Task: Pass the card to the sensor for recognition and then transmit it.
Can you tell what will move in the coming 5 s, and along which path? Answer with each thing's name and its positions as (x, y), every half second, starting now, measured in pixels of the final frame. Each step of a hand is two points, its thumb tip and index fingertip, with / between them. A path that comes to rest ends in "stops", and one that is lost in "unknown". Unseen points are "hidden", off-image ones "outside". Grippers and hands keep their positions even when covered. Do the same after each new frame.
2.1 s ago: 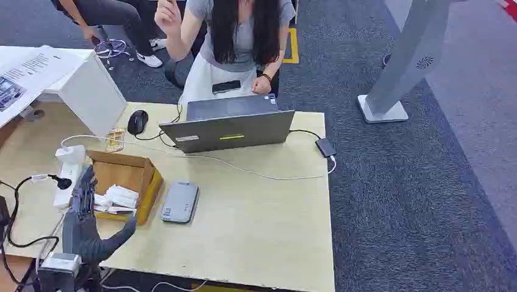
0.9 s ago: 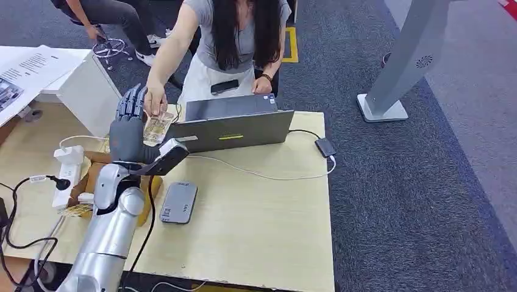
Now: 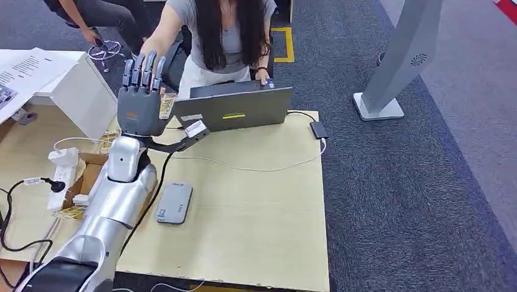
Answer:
yellow printed card: hidden hidden hidden hidden hidden hidden (97, 211) (99, 210) (103, 212) (107, 214) (109, 215)
dark grey laptop: (230, 107) (235, 103) (235, 103) (234, 105) (231, 111) (230, 114) (231, 115) (231, 117) (230, 120) (228, 122) (227, 123)
small dark cable adapter: (319, 130) (319, 123) (319, 123) (320, 124) (322, 129) (323, 130) (324, 131) (326, 134) (326, 136) stops
left robot hand: (170, 118)/(163, 58) (172, 117)/(167, 59) (174, 103)/(170, 73) (177, 94)/(171, 87) (183, 102)/(178, 97) (187, 119)/(183, 113) (192, 183)/(193, 177) (185, 219)/(184, 213) (179, 216)/(177, 210) (173, 214)/(171, 208) (176, 205)/(173, 199)
human hand on the left: (158, 94)/(163, 93) (164, 98)/(169, 96) (157, 91)/(163, 89) (136, 77)/(139, 79) (79, 46)/(68, 51) (45, 28)/(32, 31) (51, 26)/(39, 30) (60, 22)/(48, 25) outside outside outside
human hand on the right: (263, 83)/(270, 85) (263, 77)/(270, 80) (263, 77)/(270, 80) (263, 79)/(270, 81) (263, 85)/(269, 88) (261, 87)/(267, 90) (262, 88)/(267, 91) (262, 90)/(267, 93) (258, 90)/(262, 94) (254, 90)/(258, 95) (244, 91)/(249, 95)

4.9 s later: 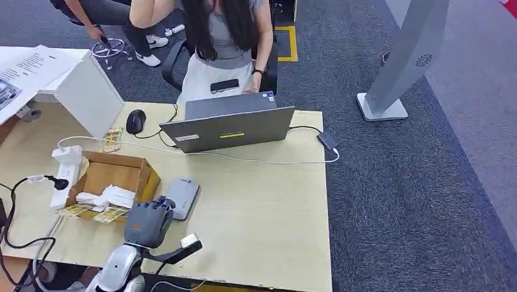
left robot hand: (174, 206)/(170, 200) (183, 201)/(181, 195) (186, 194)/(184, 188) (183, 166)/(180, 159) (179, 105)/(175, 97) (177, 77)/(171, 68) (177, 76)/(172, 62) (178, 80)/(173, 59) (186, 95)/(177, 52) (185, 141)/(172, 100) (167, 180)/(148, 147)
human hand on the left: outside outside outside (137, 95)/(120, 99) (133, 98)/(118, 101) (154, 68)/(144, 72) (165, 65)/(158, 72) (170, 71)/(167, 81) outside outside outside
human hand on the right: (246, 90)/(250, 95) (238, 91)/(244, 96) (236, 92)/(242, 97) outside outside outside outside outside outside outside outside

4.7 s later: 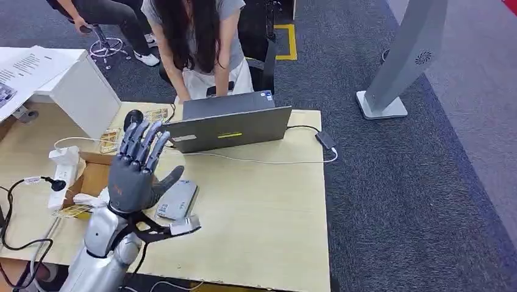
left robot hand: (182, 167)/(168, 133) (156, 189)/(134, 156) (131, 210)/(100, 179) (120, 225)/(89, 193) (111, 239)/(83, 204) (103, 252)/(77, 216) (112, 250)/(87, 213) (126, 242)/(104, 204) (123, 241)/(100, 204) (121, 237)/(98, 201) (119, 234)/(95, 198)

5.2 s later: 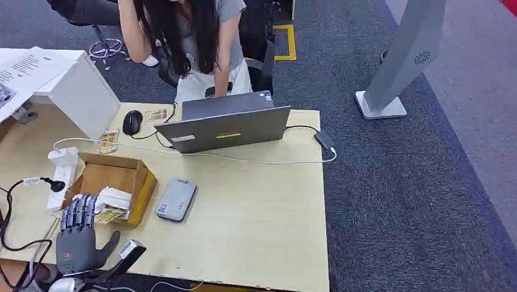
yellow printed card: (107, 215) (107, 215) (106, 216) (108, 216) (111, 217) (111, 217) (113, 215) (115, 208) (118, 200) (122, 191) (141, 164)
left robot hand: (118, 232)/(94, 197) (117, 231)/(91, 196) (115, 230)/(89, 195) (116, 229)/(91, 194) (120, 227)/(95, 192) (122, 225)/(97, 191) (113, 218)/(107, 206) (113, 210)/(111, 203) (117, 202)/(113, 195) (121, 192)/(115, 186) (139, 165)/(133, 158)
human hand on the left: outside (110, 87)/(108, 105) (134, 158)/(118, 175) (140, 156)/(125, 173) (130, 96)/(130, 111) (132, 100)/(132, 117) (139, 155)/(130, 174) (149, 150)/(138, 167) (159, 128)/(148, 142) (168, 110)/(155, 120) (129, 102)/(124, 116)

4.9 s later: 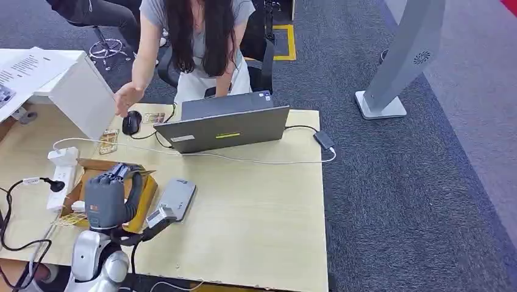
yellow printed card: (139, 173) (150, 128) (158, 63) (158, 47) hidden hidden hidden (99, 123) (96, 156) (92, 197) (90, 222)
left robot hand: (137, 173)/(131, 167) (148, 129)/(142, 121) (156, 65)/(149, 53) (160, 52)/(153, 40) (171, 72)/(156, 32) outside outside outside outside outside outside
human hand on the left: (126, 98)/(122, 115) (140, 115)/(131, 121) (148, 63)/(140, 67) (151, 47)/(144, 51) outside outside outside (91, 107)/(88, 122) (96, 143)/(91, 159) (102, 187)/(95, 205) (106, 214)/(98, 232)

